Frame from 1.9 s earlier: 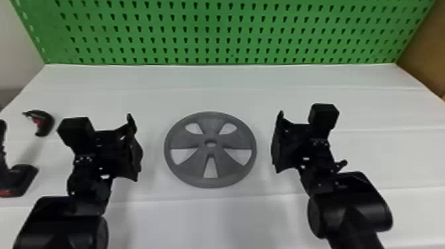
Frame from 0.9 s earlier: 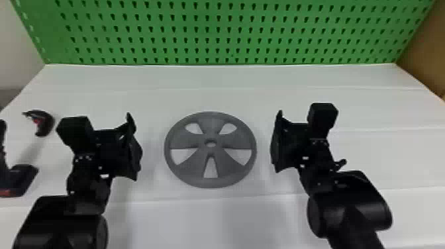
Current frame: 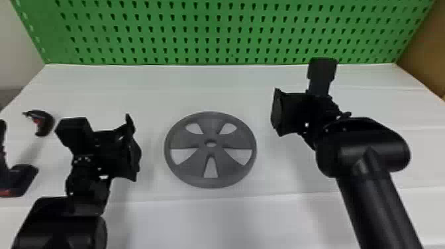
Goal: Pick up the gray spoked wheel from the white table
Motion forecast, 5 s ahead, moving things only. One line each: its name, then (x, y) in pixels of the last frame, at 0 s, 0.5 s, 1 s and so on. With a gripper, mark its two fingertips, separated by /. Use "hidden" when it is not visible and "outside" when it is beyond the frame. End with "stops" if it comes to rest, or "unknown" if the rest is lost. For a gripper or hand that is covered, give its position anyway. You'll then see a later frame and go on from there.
robot's left gripper: (91, 120)/(130, 117) (91, 120)/(130, 117) (92, 119)/(131, 116) (92, 116)/(132, 114) (92, 114)/(132, 112) (92, 114)/(131, 112) (98, 110)/(137, 109) stops
robot's right gripper: (279, 92)/(305, 92) (282, 78)/(308, 78) (281, 85)/(306, 86) (279, 102)/(303, 103) (274, 124)/(299, 126) (278, 135)/(303, 137) (287, 145)/(313, 147) (292, 148)/(318, 150) (285, 146)/(312, 149) (261, 144)/(287, 150) (248, 144)/(273, 152)

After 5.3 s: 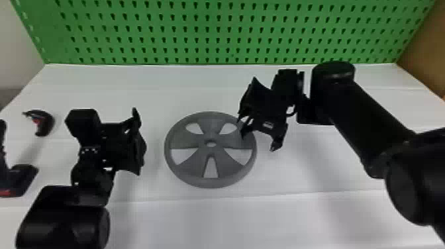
robot's right gripper: (246, 141)/(271, 150) (242, 142)/(267, 150) (242, 143)/(267, 151) (240, 146)/(265, 155) (238, 152)/(262, 160) (241, 153)/(265, 161) (240, 156)/(262, 162) (243, 156)/(261, 162) (247, 157)/(257, 161) (250, 161)/(253, 161) (251, 160)/(254, 161)

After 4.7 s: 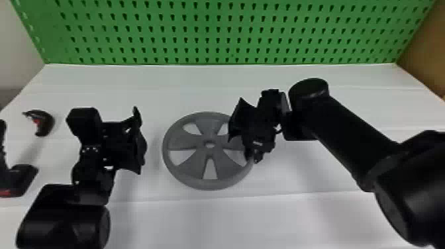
gray spoked wheel: (209, 150) (209, 148) (213, 138) (221, 123) (228, 108) (234, 93) (239, 77) (240, 72) (239, 74) (240, 79) (241, 85)
robot's left gripper: (99, 110)/(138, 110) (99, 111)/(137, 110) (98, 112)/(137, 111) (98, 111)/(137, 110) (97, 111)/(136, 111) (92, 112)/(131, 110) (89, 109)/(129, 107) (89, 105)/(129, 104) (89, 103)/(130, 101) (91, 104)/(131, 102) (95, 105)/(134, 105)
robot's right gripper: (250, 161)/(253, 161) (251, 157)/(255, 158) (256, 146)/(259, 147) (260, 140)/(263, 140) (275, 108)/(279, 109) (278, 87)/(281, 88) (285, 79)/(288, 79) (287, 75)/(290, 75) (285, 75)/(288, 75) (288, 77)/(292, 77) (287, 86)/(290, 86)

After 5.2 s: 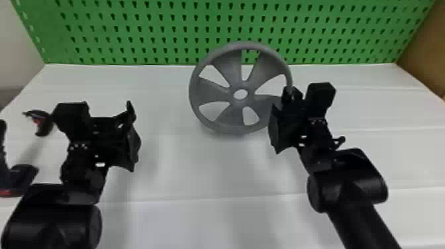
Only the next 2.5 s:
gray spoked wheel: (241, 88) (240, 86) (236, 86) (238, 83) (240, 80) (241, 78)
robot's right gripper: (286, 88)/(290, 88) (286, 87)/(289, 87) (283, 86)/(286, 85) (285, 82)/(288, 82) (289, 79)/(293, 78) (288, 80)/(291, 80)

